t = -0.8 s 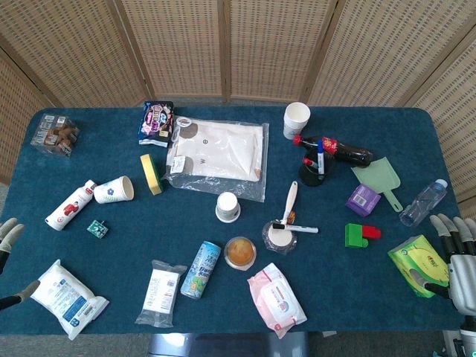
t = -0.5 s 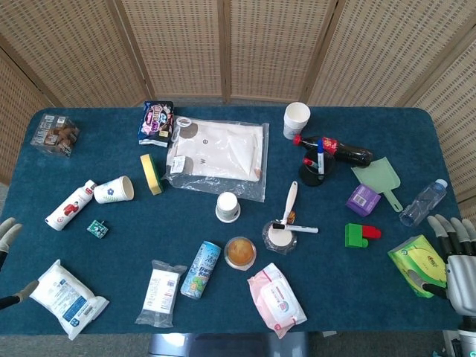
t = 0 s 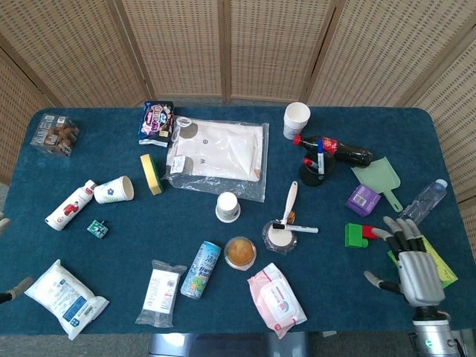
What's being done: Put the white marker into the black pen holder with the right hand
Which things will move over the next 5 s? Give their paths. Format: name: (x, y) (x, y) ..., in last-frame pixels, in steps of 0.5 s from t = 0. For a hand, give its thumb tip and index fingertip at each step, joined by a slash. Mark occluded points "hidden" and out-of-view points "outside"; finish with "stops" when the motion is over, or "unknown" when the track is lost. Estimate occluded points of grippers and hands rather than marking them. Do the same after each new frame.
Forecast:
white marker with black cap: (295, 228) (295, 228) (295, 228) (295, 228) (295, 228) (296, 229) (298, 228) (299, 223) (299, 205) (310, 179) (324, 167)
left robot hand: (32, 279)/(9, 221) (28, 276)/(4, 219) (29, 275)/(5, 217) (30, 275)/(7, 217) (31, 275)/(8, 217) (31, 275)/(9, 217) (32, 275)/(10, 217) (32, 276)/(11, 217) (34, 277)/(13, 218) (36, 277)/(16, 218) (37, 277)/(18, 218)
right robot hand: (366, 274)/(373, 231) (318, 262)/(321, 233) (297, 247)/(298, 224) (298, 244)/(299, 222) (300, 242)/(302, 221) (302, 239)/(304, 223) (303, 237)/(307, 228) (303, 231)/(308, 225) (304, 212)/(309, 206) (320, 187)/(324, 181) (339, 174)/(339, 166)

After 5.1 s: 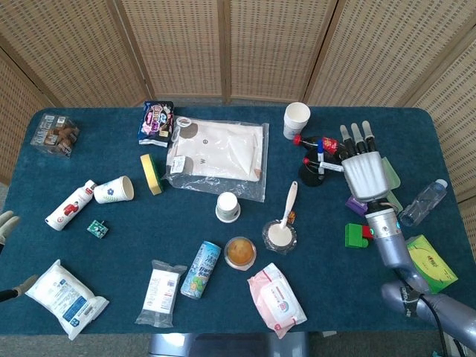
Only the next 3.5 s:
white marker with black cap: (327, 165) (322, 162) (320, 161) hidden hidden hidden (312, 167) (312, 167)
right robot hand: (343, 172)/(341, 164) (332, 169)/(330, 160) (325, 167)/(323, 159) (318, 168)/(314, 159) (315, 170)/(309, 157) (333, 178)/(327, 153) (365, 206)/(365, 172) (374, 236)/(379, 199)

